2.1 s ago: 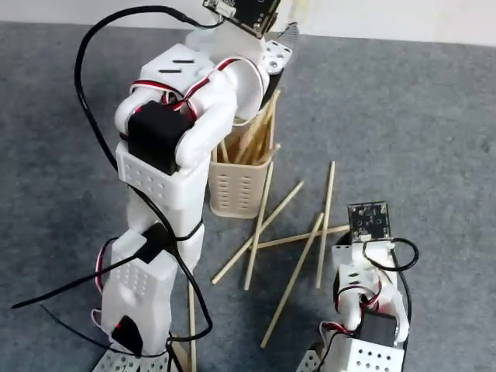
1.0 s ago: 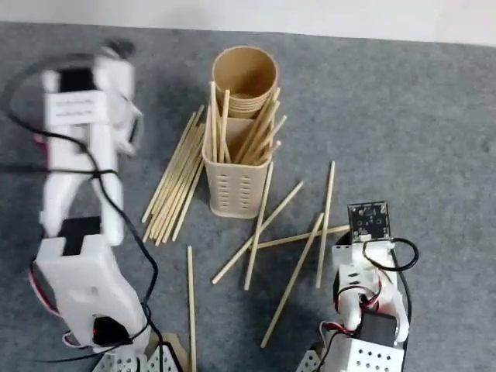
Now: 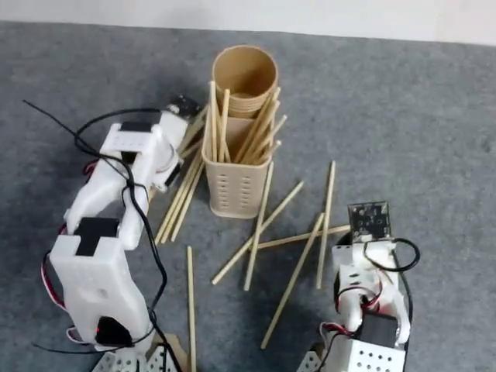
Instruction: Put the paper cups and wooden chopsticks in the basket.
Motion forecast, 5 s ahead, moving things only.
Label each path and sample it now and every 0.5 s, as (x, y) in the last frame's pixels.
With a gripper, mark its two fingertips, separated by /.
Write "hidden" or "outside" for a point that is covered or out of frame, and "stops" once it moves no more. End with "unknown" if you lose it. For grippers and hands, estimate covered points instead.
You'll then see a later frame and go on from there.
bundle of wooden chopsticks: (171, 159) (179, 103) (207, 68) (232, 53) (237, 58) (235, 59) (242, 59) (250, 59) (255, 89) (258, 138) (258, 138)
wooden chopstick: (173, 164) (181, 106) (213, 65) (237, 49) (239, 54) (239, 49) (246, 45) (254, 40) (268, 98) (286, 198) (286, 198)
left gripper: (165, 161)/(174, 167) (177, 97)/(186, 102) (213, 51)/(223, 57) (243, 29)/(255, 35) (248, 32)/(261, 38) (247, 30)/(261, 36) (256, 25)/(271, 31) (265, 20)/(281, 27) (235, 15)/(262, 21) (180, 9)/(223, 14) (142, 104)/(178, 108)
right gripper: (347, 235)/(356, 234) (347, 235)/(355, 234) (346, 235)/(355, 234) (346, 235)/(355, 234) (346, 235)/(355, 234) (346, 235)/(355, 234) (346, 235)/(355, 234) (346, 235)/(355, 234) (346, 235)/(355, 234) (346, 235)/(355, 234) (331, 234)/(347, 232)

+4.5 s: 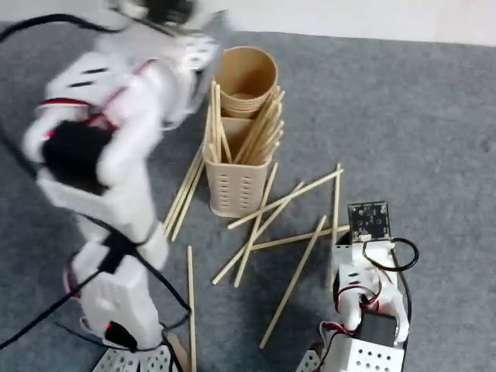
wooden chopstick: (336, 227) (336, 227) (336, 227) (336, 227) (327, 230) (338, 212) (361, 180) (358, 175) (356, 176) (351, 177) (361, 157)
wooden chopstick: (294, 281) (294, 281) (294, 281) (294, 281) (297, 291) (326, 266) (328, 237) (325, 236) (324, 237) stops
wooden chopstick: (312, 235) (312, 236) (312, 236) (312, 236) (312, 236) (313, 225) stops
left gripper: (180, 9)/(223, 14) (142, 104)/(178, 108) (104, 200)/(133, 201) (97, 225)/(125, 225) (97, 226)/(126, 226) stops
right gripper: (346, 235)/(355, 234) (331, 234)/(347, 232) (315, 234)/(339, 229) (307, 236)/(337, 230) (311, 238)/(331, 234) (328, 215)/(339, 214) (342, 176)/(363, 180) (334, 175)/(363, 183) (332, 172)/(362, 177) (333, 177)/(355, 184) (350, 160)/(363, 163)

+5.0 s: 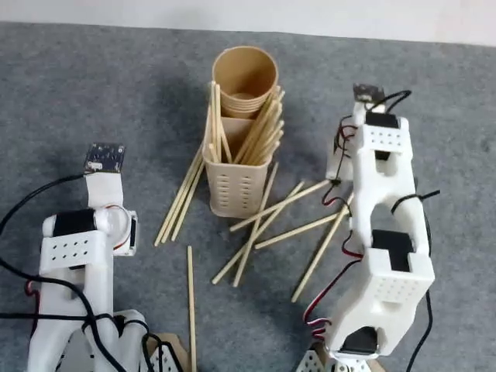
wooden chopstick: (361, 157) (373, 110) (385, 64) (321, 44) (267, 45) (257, 129) (258, 139) stops
wooden chopstick: (325, 240) (324, 238) (322, 236) (321, 236) (321, 236) (321, 236) (321, 236) (321, 236) (321, 236) (321, 236) (324, 228)
wooden chopstick: (314, 225) (314, 225) (314, 225) (314, 225) (314, 225) (314, 225) (314, 225) (313, 224) (314, 223) (315, 221) (324, 219)
right gripper: (350, 160)/(363, 163) (365, 112)/(376, 114) (379, 63)/(389, 65) (315, 38)/(325, 38) (259, 36)/(271, 36) (250, 38)/(276, 33) (358, 129)/(390, 133) (330, 183)/(359, 192) (316, 214)/(340, 227) (320, 209)/(337, 226) (331, 200)/(343, 209)

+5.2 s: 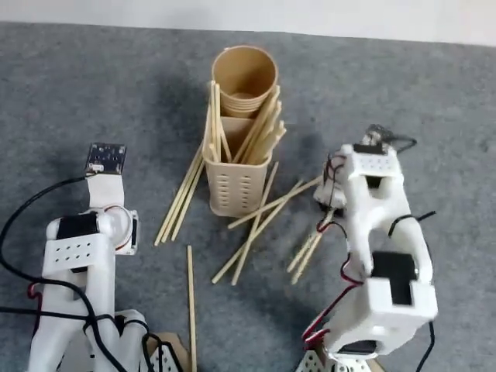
wooden chopstick: (325, 225) (315, 228) (305, 231) (301, 232) stops
wooden chopstick: (327, 218) (296, 163) (264, 109) (250, 72) (246, 48) (244, 122) (219, 164) (219, 164) (221, 163) (232, 155) (243, 147)
left gripper: (99, 229)/(128, 229) (99, 229)/(128, 229) (99, 229)/(128, 229) (99, 229)/(128, 229) (99, 229)/(128, 229) (99, 229)/(128, 229) (100, 225)/(129, 226) (117, 205)/(145, 210) (160, 175)/(185, 184) (152, 161)/(178, 169) (144, 148)/(171, 153)
right gripper: (336, 196)/(345, 202) (299, 148)/(308, 151) (262, 99)/(271, 100) (245, 63)/(255, 62) (241, 34)/(252, 34) (245, 33)/(275, 29) (292, 105)/(329, 100) (335, 201)/(367, 200) (327, 238)/(358, 235) stops

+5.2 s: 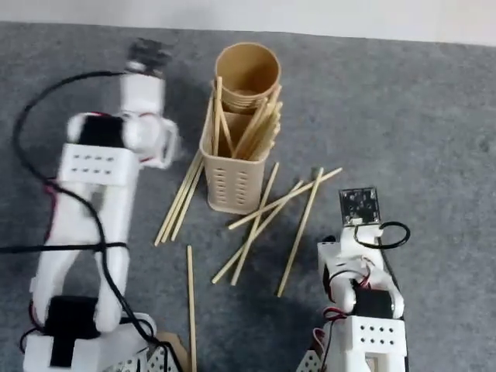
beige plastic basket: (238, 146) (238, 146) (238, 146) (238, 146) (238, 146) (238, 146) (238, 146) (238, 146) (238, 146) (242, 138) (244, 131)
stack of brown paper cups: (247, 79) (247, 79) (247, 79) (247, 79) (247, 79) (247, 79) (247, 79) (247, 79) (247, 79) (252, 72) (254, 65)
bundle of wooden chopsticks: (257, 135) (257, 135) (257, 135) (257, 135) (257, 135) (257, 135) (257, 135) (257, 135) (257, 135) (263, 126) (266, 119)
wooden chopstick: (257, 136) (257, 136) (257, 136) (257, 136) (257, 136) (257, 136) (257, 136) (257, 136) (257, 136) (263, 127) (266, 120)
wooden chopstick: (248, 144) (248, 144) (248, 144) (248, 144) (248, 144) (248, 144) (248, 144) (248, 144) (248, 144) (254, 135) (257, 128)
pair of wooden chopsticks: (184, 187) (184, 187) (181, 185) (173, 165) (175, 110) (210, 74) (254, 95) (246, 133) (246, 133) (252, 124) (255, 117)
left gripper: (140, 143)/(168, 147) (158, 180)/(181, 185) (171, 183)/(185, 188) (169, 162)/(177, 166) (170, 111)/(181, 114) (203, 76)/(216, 80) (242, 70)/(262, 78) (186, 111)/(218, 122) (166, 203)/(192, 217) (189, 219)/(211, 231) (197, 216)/(218, 226)

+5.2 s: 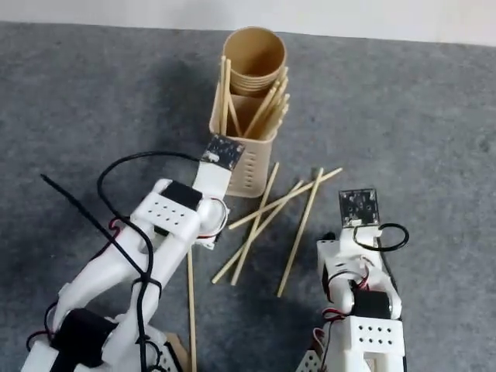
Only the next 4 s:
wooden chopstick: (285, 198) (285, 198) (285, 198) (285, 198) (281, 195) (280, 193) (281, 193) (301, 172) (321, 150)
wooden chopstick: (301, 232) (301, 232) (301, 232) (299, 231) (290, 227) (284, 225) (300, 224) (309, 134) (319, 45)
wooden chopstick: (258, 232) (258, 232) (258, 232) (258, 232) (258, 232) (274, 236) (295, 236) (305, 143) (316, 50)
left gripper: (198, 215)/(219, 224) (193, 197)/(219, 209) (99, 178)/(133, 177) (75, 180)/(104, 168) (77, 180)/(105, 168) (77, 180)/(105, 168) (82, 181)/(111, 170) stops
right gripper: (329, 233)/(360, 231) (329, 233)/(360, 231) (327, 233)/(357, 230) (289, 222)/(319, 219) (268, 214)/(296, 219) (281, 212)/(293, 215) (295, 208)/(305, 210) (309, 117)/(319, 118) (323, 25)/(334, 26)

